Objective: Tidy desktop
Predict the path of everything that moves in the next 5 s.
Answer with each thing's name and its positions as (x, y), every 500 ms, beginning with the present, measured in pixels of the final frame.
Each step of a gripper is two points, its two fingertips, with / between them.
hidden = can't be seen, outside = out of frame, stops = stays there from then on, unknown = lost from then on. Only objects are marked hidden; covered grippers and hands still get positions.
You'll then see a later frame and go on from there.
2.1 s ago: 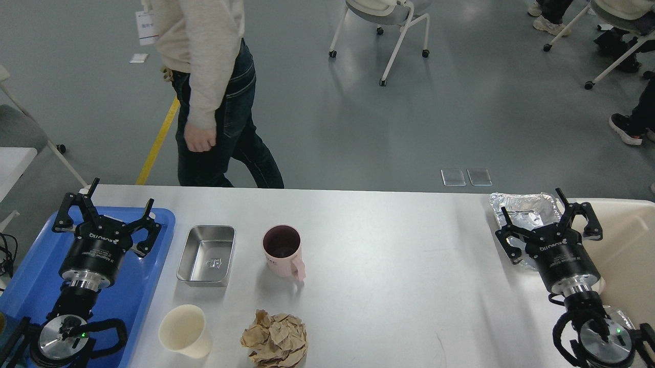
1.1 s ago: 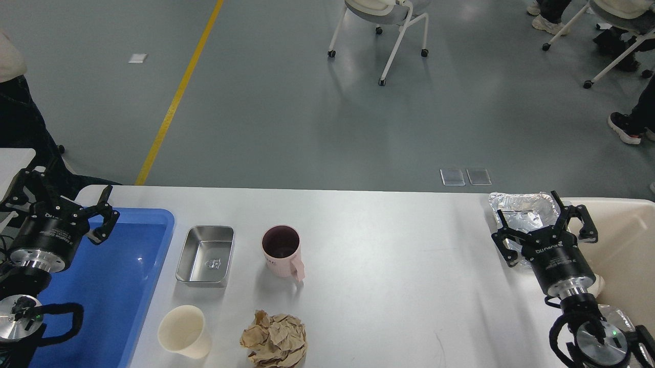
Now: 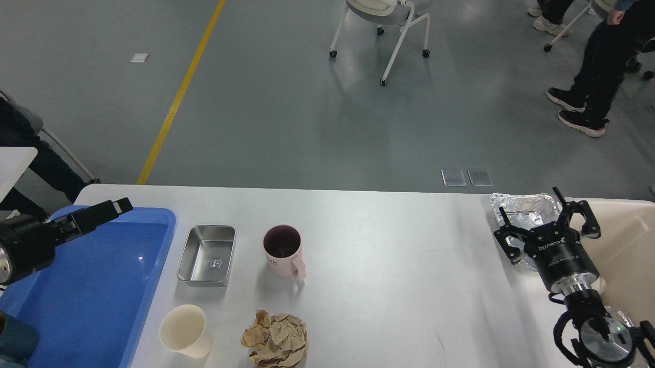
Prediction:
pink mug: (283, 252) (283, 252) (283, 252) (283, 252) (283, 252) (284, 252) (284, 248) (265, 221) (194, 186) (100, 240) (92, 298)
robot's left gripper: (128, 199)/(95, 214) (162, 209)/(125, 217) (186, 209)/(150, 218) (250, 217)/(216, 222) (268, 229)/(236, 232) (273, 236)/(253, 237) (267, 235)/(267, 235) (251, 202)/(251, 202) (185, 159)/(185, 159) (69, 230)/(69, 230) (62, 297)/(62, 297)

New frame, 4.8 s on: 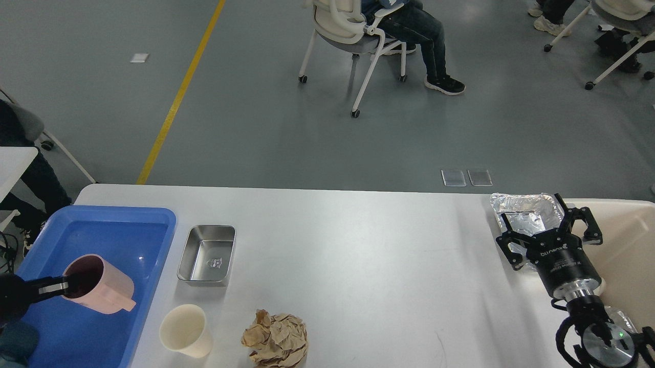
pink mug: (98, 284) (80, 322) stops
robot's left gripper: (73, 277)/(73, 277) (54, 315)/(49, 317) (72, 309)/(28, 319) (74, 246)/(32, 255) (133, 160)/(94, 163) (165, 160)/(126, 162) (184, 198)/(148, 204) (196, 229)/(162, 235) (192, 238)/(161, 243) (189, 247)/(175, 249) (187, 251)/(187, 251)

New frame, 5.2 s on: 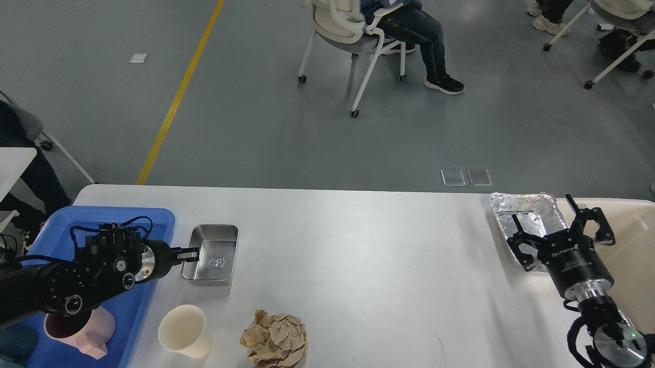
small stainless steel tray: (211, 255) (214, 209) (163, 194) (106, 216) (74, 240) (88, 256) stops
robot's left gripper: (189, 251)/(189, 251) (192, 193)/(192, 193) (120, 149)/(120, 149) (31, 201)/(31, 201) (46, 245)/(43, 246) (80, 240)/(40, 260) (66, 125)/(55, 162) (123, 109)/(147, 148) (121, 145)/(158, 176) (114, 151)/(153, 180) (117, 163)/(155, 191)
robot's right gripper: (564, 192)/(516, 210) (566, 189)/(517, 208) (563, 191)/(515, 210) (559, 192)/(511, 211) (560, 193)/(513, 212) (561, 195)/(514, 214) (560, 195)/(513, 213) (554, 180)/(510, 203) (520, 165)/(505, 205) (544, 206)/(571, 234) (561, 196)/(591, 222)

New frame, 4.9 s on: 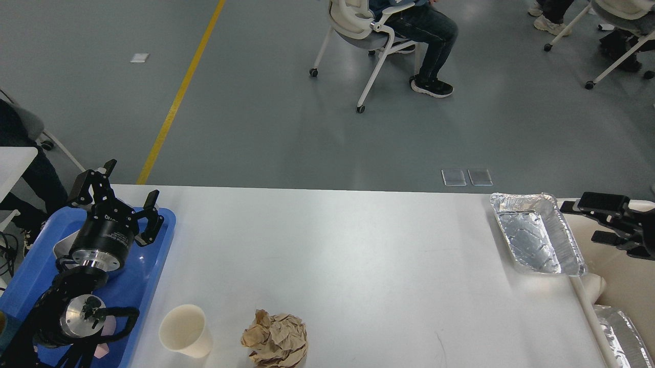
aluminium foil tray: (536, 234) (536, 234) (536, 234) (536, 234) (536, 234) (536, 234) (536, 234) (536, 234) (536, 234) (538, 223) (553, 186)
robot's left gripper: (117, 160)/(155, 188) (117, 169)/(155, 196) (119, 175)/(155, 201) (112, 176)/(150, 202) (117, 177)/(154, 202) (145, 185)/(176, 213) (145, 188)/(176, 217) stops
robot's right gripper: (556, 207)/(585, 234) (534, 208)/(573, 215) (605, 230)/outside (585, 247)/(634, 248) (571, 267)/(601, 300) (584, 251)/(593, 293) (553, 238)/(555, 279) (548, 249)/(548, 277) (542, 266)/(542, 266) (536, 268)/(536, 268) (587, 221)/(587, 221)

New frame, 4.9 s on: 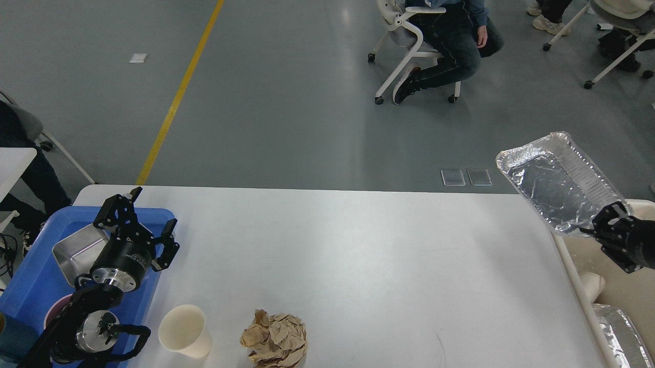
aluminium foil tray: (562, 185) (503, 190) (429, 208) (352, 229) (348, 230) (351, 227) (357, 223) stops
white paper cup: (185, 331) (185, 331) (185, 331) (185, 331) (185, 331) (185, 331) (185, 331) (185, 331) (185, 331) (185, 333) (173, 319)
robot's left gripper: (142, 189)/(173, 218) (141, 191)/(172, 220) (134, 191)/(165, 220) (134, 191)/(165, 221) (149, 200)/(142, 236) (101, 238)/(68, 259) (110, 273)/(74, 287) (152, 296)/(119, 300) (189, 319)/(167, 317) (177, 322)/(177, 322) (159, 311)/(159, 311)
robot's right gripper: (579, 227)/(579, 227) (543, 222)/(543, 222) (444, 240)/(444, 240) (390, 243)/(390, 243) (395, 242)/(395, 242) (396, 241)/(396, 241) (403, 237)/(403, 237) stops

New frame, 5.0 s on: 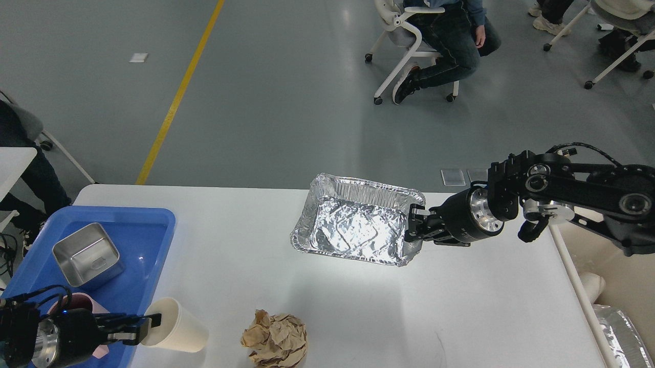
aluminium foil tray: (359, 220) (359, 220) (350, 224) (331, 226) (329, 228) (326, 223) (324, 225) (322, 227) (325, 228) stops
white paper cup: (173, 326) (174, 200) (235, 117) (302, 184) (338, 202) (342, 225) (349, 221) (357, 216) (358, 218) (358, 221) (358, 224)
robot's left gripper: (160, 314)/(160, 314) (136, 206)/(136, 206) (221, 90)/(221, 90) (289, 168)/(289, 168) (331, 185)/(327, 183) (352, 214)/(335, 201) (360, 197)/(342, 184) (368, 179)/(348, 167) (335, 146)/(303, 132) (144, 141)/(106, 133) (104, 239)/(65, 232)
robot's right gripper: (403, 236)/(403, 236) (403, 236)/(403, 236) (395, 245)/(395, 245) (377, 242)/(377, 242) (374, 244)/(374, 244) (372, 242)/(372, 242) (370, 243)/(370, 243) (369, 244)/(369, 244) (371, 245)/(371, 245) (373, 248)/(373, 248) (370, 252)/(370, 252)

